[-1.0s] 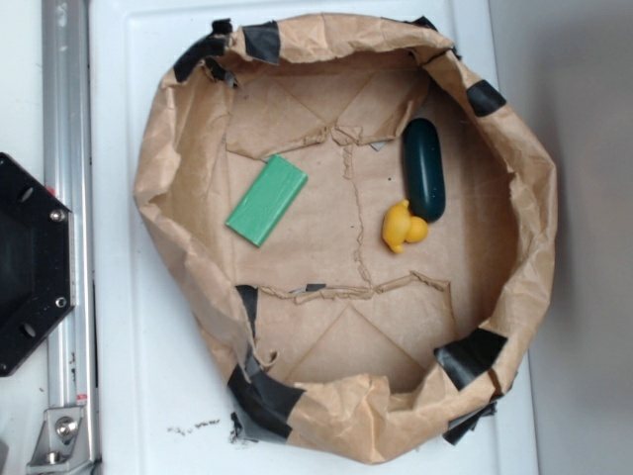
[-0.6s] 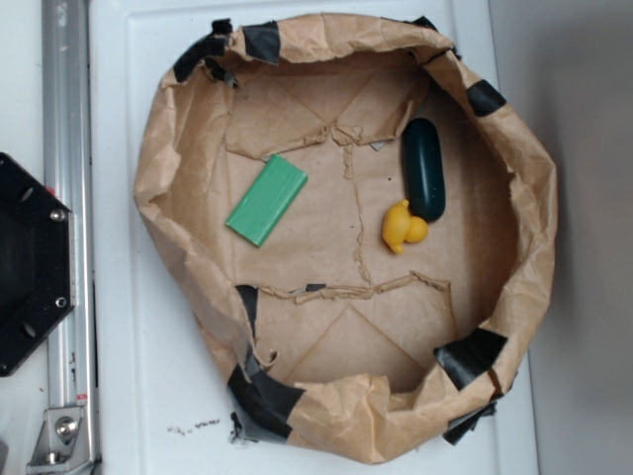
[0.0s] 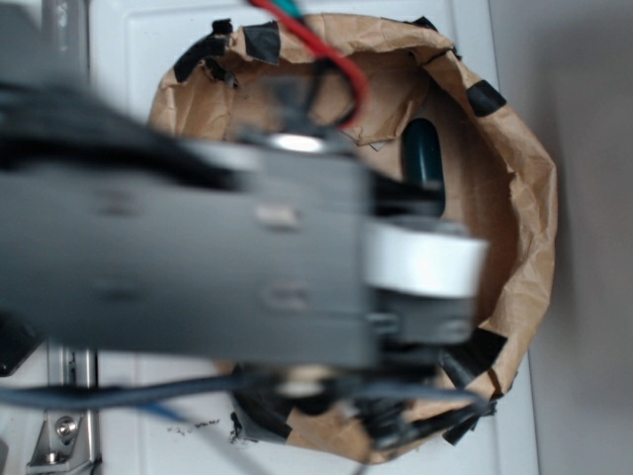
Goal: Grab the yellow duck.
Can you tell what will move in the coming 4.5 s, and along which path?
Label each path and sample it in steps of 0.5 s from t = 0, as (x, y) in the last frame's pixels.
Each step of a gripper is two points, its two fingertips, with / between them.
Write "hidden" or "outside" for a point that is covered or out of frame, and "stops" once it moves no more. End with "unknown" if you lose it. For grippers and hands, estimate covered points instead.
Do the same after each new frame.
yellow rubber duck: hidden hidden (404, 227) hidden hidden hidden hidden hidden (344, 231) (338, 236)
black robot gripper: (341, 282)/(405, 262) (366, 241)/(430, 219) (391, 200)/(455, 176) (393, 200)/(457, 175) (381, 228)/(445, 203) (331, 238)/(396, 214) (282, 218)/(346, 198) (298, 200)/(362, 181) (326, 188)/(391, 168) (316, 198)/(381, 178)

